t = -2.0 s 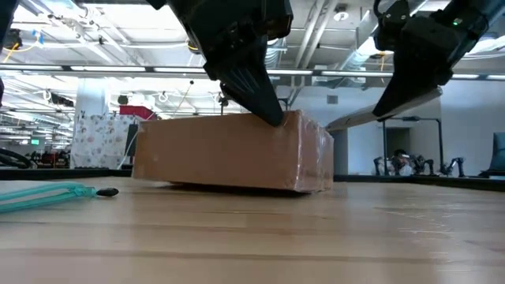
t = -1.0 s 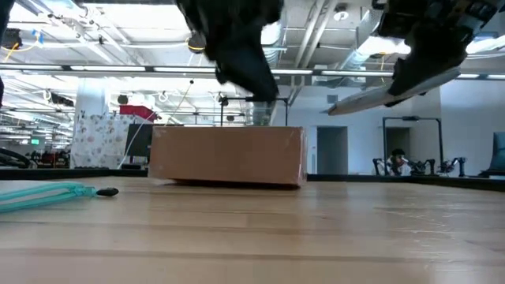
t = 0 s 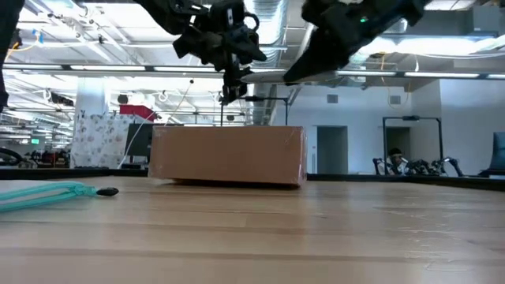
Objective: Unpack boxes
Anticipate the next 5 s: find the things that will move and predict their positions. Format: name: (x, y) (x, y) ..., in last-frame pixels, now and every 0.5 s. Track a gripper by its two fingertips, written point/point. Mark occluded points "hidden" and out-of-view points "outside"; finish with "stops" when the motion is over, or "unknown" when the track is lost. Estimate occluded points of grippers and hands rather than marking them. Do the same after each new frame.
silver utility knife: (289, 77) (283, 77) (278, 77) (276, 63) (281, 15) (286, 9) (286, 4) (286, 2) (289, 15) (292, 41) (285, 54)
robot's left gripper: (265, 77)/(264, 58) (260, 82)/(258, 64) (262, 83)/(261, 77) (257, 63)/(258, 60) (270, 16)/(270, 12) (272, 16)/(272, 13) (273, 11)/(273, 8) (274, 11)/(274, 7) (262, 40)/(263, 33) (206, 105)/(204, 104) (189, 132)/(186, 130)
robot's right gripper: (283, 81)/(284, 83) (277, 79)/(278, 80) (280, 80)/(281, 79) (307, 33)/(309, 45) (296, 11)/(294, 30) outside/(289, 14) outside/(287, 3) outside (288, 10)/(288, 15) (293, 38)/(293, 42) (297, 48)/(296, 52)

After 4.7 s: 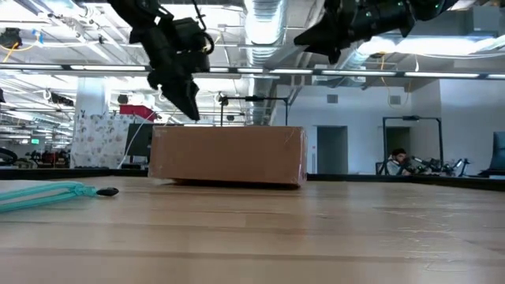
taped brown cardboard box: (228, 155) (243, 155) (259, 154) (274, 154) (276, 154) (278, 154) (278, 155) (279, 156) (288, 156) (289, 158) (300, 159)
silver utility knife: (294, 47) (279, 58) (264, 68) (249, 79) (244, 86) (238, 93) (236, 97) (238, 100) (245, 103) (245, 104) (258, 105)
robot's left gripper: (198, 119)/(195, 118) (197, 129)/(196, 125) (209, 114)/(210, 110) (197, 131)/(198, 127) (200, 133)/(201, 129) (200, 133)/(201, 129) (201, 133)/(202, 129) (203, 132)/(204, 129) (202, 133)/(202, 129) (213, 132)/(215, 129) (207, 149)/(209, 146)
robot's right gripper: (295, 42)/(295, 46) (296, 46)/(296, 50) (279, 61)/(278, 64) (250, 74)/(249, 76) (238, 82)/(236, 83) (236, 88)/(235, 90) (239, 95)/(237, 96) (237, 104)/(235, 105) (250, 109)/(248, 110) (248, 105)/(247, 106) (257, 106)/(256, 107)

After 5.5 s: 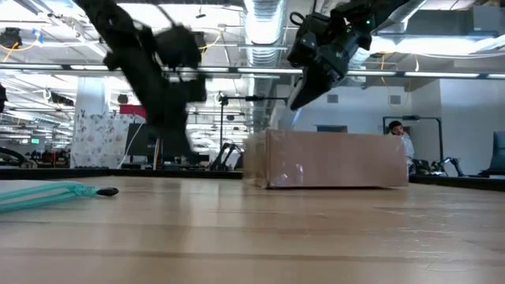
taped brown cardboard box: (325, 159) (322, 159) (319, 159) (317, 159) (314, 160) (312, 160) (314, 160) (311, 160) (284, 158) (251, 156) (225, 154)
silver utility knife: (292, 109) (289, 107) (285, 106) (286, 106) (306, 109) (326, 109) (340, 108) (356, 110) (346, 108) (328, 104) (314, 101)
robot's left gripper: (192, 161)/(193, 159) (241, 109)/(244, 104) (252, 130)/(256, 126) (247, 152)/(250, 150) (243, 155)/(246, 153) (242, 156)/(245, 154) (243, 155)/(245, 154) (246, 150)/(248, 148) (260, 122)/(264, 119) (264, 126)/(266, 123) (249, 149)/(250, 147)
robot's right gripper: (296, 111)/(294, 113) (286, 104)/(284, 105) (280, 103)/(278, 104) (286, 107)/(285, 108) (310, 110)/(308, 112) (333, 112)/(331, 113) (350, 110)/(348, 112) (367, 115)/(366, 116) (342, 107)/(340, 109) (317, 102)/(314, 104) (328, 104)/(325, 106)

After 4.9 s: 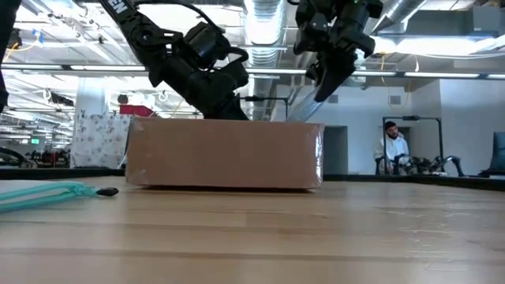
taped brown cardboard box: (225, 154) (223, 153) (222, 152) (220, 151) (201, 151) stops
silver utility knife: (314, 101) (312, 101) (311, 101) (309, 101) (298, 97) (294, 95) (296, 65) (297, 47) stops
robot's left gripper: (252, 146)/(252, 144) (258, 141)/(259, 138) (260, 140)/(261, 136) (277, 115)/(279, 110) (282, 106)/(285, 101) (283, 105)/(284, 103) (287, 75)/(288, 73) (289, 52)/(290, 49) stops
robot's right gripper: (322, 103)/(319, 104) (320, 96)/(317, 98) (319, 110)/(316, 111) (316, 103)/(313, 105) (303, 97)/(300, 99) (300, 93)/(297, 95) (310, 44)/(306, 52) (297, 25)/(295, 34) (295, 28)/(291, 36) (301, 36)/(298, 44) (295, 29)/(292, 37)

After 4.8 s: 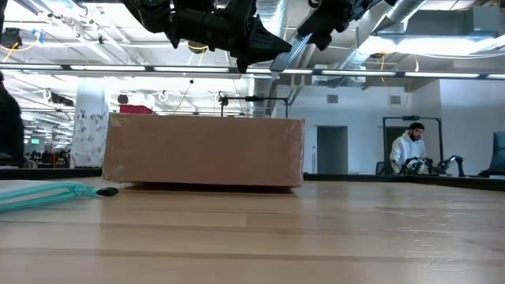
silver utility knife: (296, 47) (297, 43) (292, 69) (275, 88) (271, 83) (266, 92) (268, 94) (271, 95) (273, 95) stops
robot's left gripper: (288, 51)/(289, 49) (289, 47)/(290, 44) (281, 66)/(283, 60) (245, 115)/(244, 111) (237, 131)/(236, 128) stops
robot's right gripper: (297, 30)/(294, 38) (295, 30)/(292, 36) (291, 57)/(289, 61) (273, 74)/(272, 76) (269, 71)/(268, 74) (264, 84)/(263, 87) (267, 84)/(267, 87) (269, 86)/(269, 89) (271, 84)/(272, 88) (272, 82)/(272, 86) (274, 81)/(275, 85)

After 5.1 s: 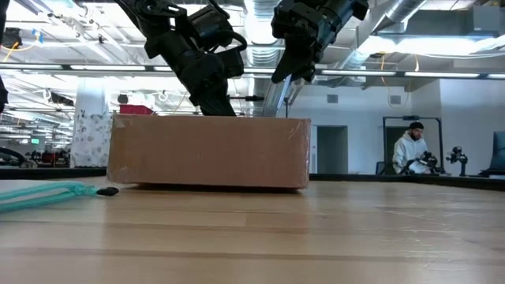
taped brown cardboard box: (209, 151) (211, 151) (216, 152) (225, 154) (236, 153) (241, 151) (219, 151) (216, 151) (214, 152) (207, 153) (182, 150)
silver utility knife: (277, 94) (281, 95) (289, 98) (309, 93) (334, 107) (356, 136) (356, 154) (342, 171) (354, 183) stops
robot's left gripper: (238, 131)/(237, 128) (238, 131)/(237, 128) (228, 145)/(227, 143) (224, 151)/(223, 149) (230, 145)/(230, 142) (240, 121)/(240, 120) (215, 104)/(215, 104) (187, 76)/(190, 74) (146, 99)/(151, 96) (144, 127)/(150, 118) (192, 81)/(195, 68)
robot's right gripper: (274, 80)/(274, 84) (277, 85)/(277, 89) (288, 95)/(288, 98) (316, 90)/(316, 93) (320, 65)/(320, 67) (353, 137)/(354, 136) (351, 133)/(353, 132) (331, 112)/(334, 115) (304, 104)/(307, 115) (282, 118)/(285, 132) (282, 89)/(282, 90)

